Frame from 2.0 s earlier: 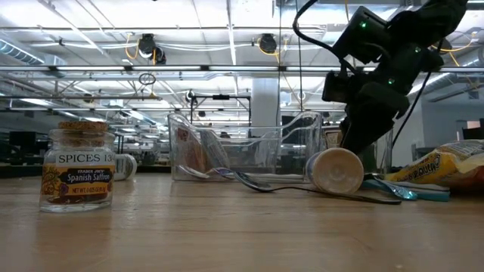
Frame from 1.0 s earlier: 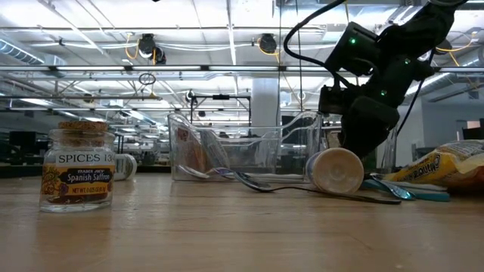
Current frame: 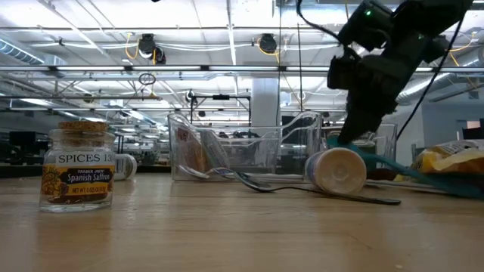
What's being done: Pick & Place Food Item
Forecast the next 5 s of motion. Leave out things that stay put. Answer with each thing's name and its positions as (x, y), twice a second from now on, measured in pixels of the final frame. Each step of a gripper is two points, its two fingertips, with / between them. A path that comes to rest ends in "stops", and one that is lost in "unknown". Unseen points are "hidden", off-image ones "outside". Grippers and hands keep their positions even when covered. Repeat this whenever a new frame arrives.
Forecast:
teal plastic spoon: (401, 168) (372, 95) (305, 40) (297, 39) (291, 33) (285, 28) (280, 24) (271, 20) (260, 13) (254, 10) (256, 35)
robot's left gripper: outside outside (244, 15)/outside (267, 28)/(273, 3) (267, 31)/(272, 16) (269, 25)/(269, 24) (269, 24)/(269, 23) (259, 33)/(259, 33) (239, 20)/(239, 20) (226, 8)/(226, 8) (218, 27)/(218, 27)
robot's right gripper: (339, 142)/(339, 142) (325, 84)/(325, 84) (285, 28)/(285, 28) (276, 22)/(276, 22) (275, 20)/(275, 20) (275, 20)/(275, 21) (277, 14)/(278, 24) (294, 8)/(296, 19) (320, 1)/(321, 11) (338, 2)/(337, 13) outside/(334, 10)

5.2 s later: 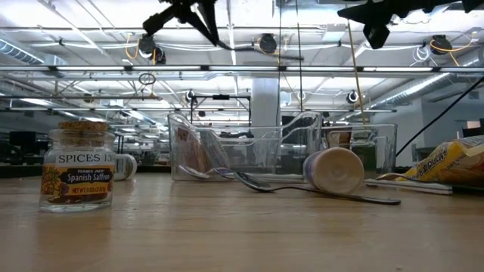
teal plastic spoon: (259, 51) (265, 100) (264, 133) (260, 149) (256, 155) (256, 157) (258, 163) (261, 171) stops
robot's left gripper: (219, 43)/(219, 43) (228, 88)/(228, 88) (228, 119)/(228, 119) (223, 131)/(224, 131) (216, 140)/(216, 140) (214, 141)/(216, 141) (214, 141)/(217, 140) (213, 141)/(226, 138) (252, 73)/(263, 64) outside outside
robot's right gripper: outside/(338, 12) outside outside outside outside (351, 1)/(348, 7) outside/(348, 6) (351, 0)/(348, 7) (351, 1)/(348, 7) (351, 1)/(348, 7) outside

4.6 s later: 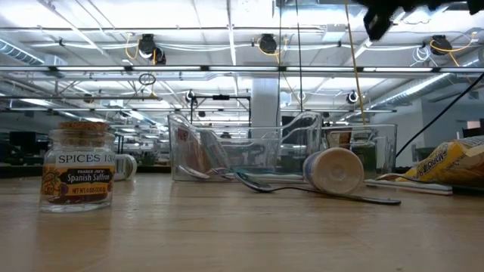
white-labelled spice bottle: (112, 167) (112, 167) (112, 167) (112, 167) (112, 167) (112, 167) (112, 167) (115, 167) (80, 122) hidden hidden
robot's left gripper: outside outside (89, 56)/(102, 55) (49, 122)/(81, 123) (78, 133)/(120, 131) (71, 157)/(109, 164) (63, 170)/(96, 179) (69, 171)/(90, 177) (33, 128)/(50, 131) (146, 44)/(157, 22) outside
robot's right gripper: outside outside (293, 2)/(293, 8) (289, 17)/(289, 22) (293, 25)/(293, 29) (294, 24)/(294, 29) (294, 24)/(294, 29) (294, 24)/(294, 29) (295, 20)/(294, 25) (294, 26)/(294, 31) outside

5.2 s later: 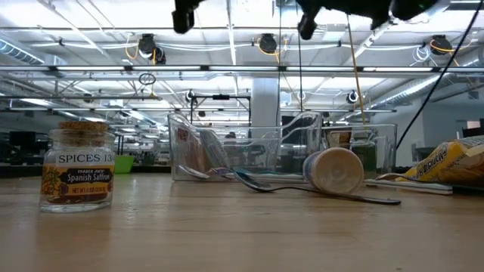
robot's left gripper: outside outside outside outside outside outside outside outside (222, 1)/outside outside outside
robot's right gripper: outside outside outside outside/(249, 4) outside outside outside outside stops

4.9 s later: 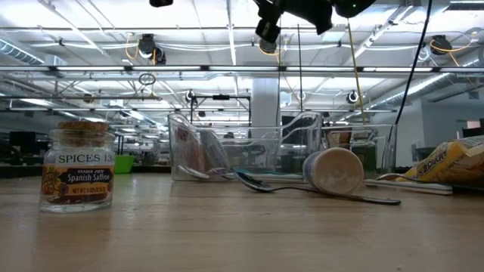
white-labelled spice bottle: hidden hidden (265, 53) (315, 66) (358, 77) (373, 99) (369, 127) (372, 145) (375, 154) stops
robot's left gripper: outside outside (181, 7)/outside (181, 12)/outside (182, 15)/outside (184, 17)/outside (187, 22)/outside (190, 25)/outside stops
robot's right gripper: outside outside (275, 37)/(278, 46) (316, 54)/(320, 57) (359, 57)/(360, 64) (371, 77)/(372, 83) (367, 109)/(369, 112) (370, 124)/(373, 127) (373, 129)/(375, 131) (373, 135)/(374, 137) (374, 136)/(376, 137)

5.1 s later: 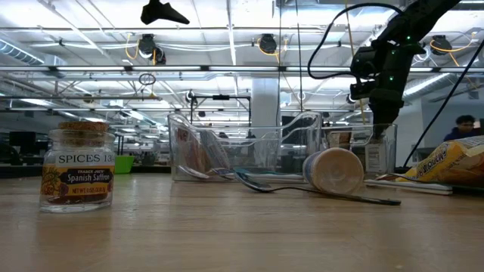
robot's left gripper: (191, 24)/outside (191, 24)/outside (190, 25)/outside (201, 13)/outside (189, 5)/outside outside outside (105, 27)/outside (87, 73)/(133, 44) outside outside
robot's right gripper: (374, 136)/(377, 137) (372, 132)/(376, 134) (354, 100)/(364, 108) (319, 44)/(326, 66) outside/(288, 15) outside outside outside outside outside outside

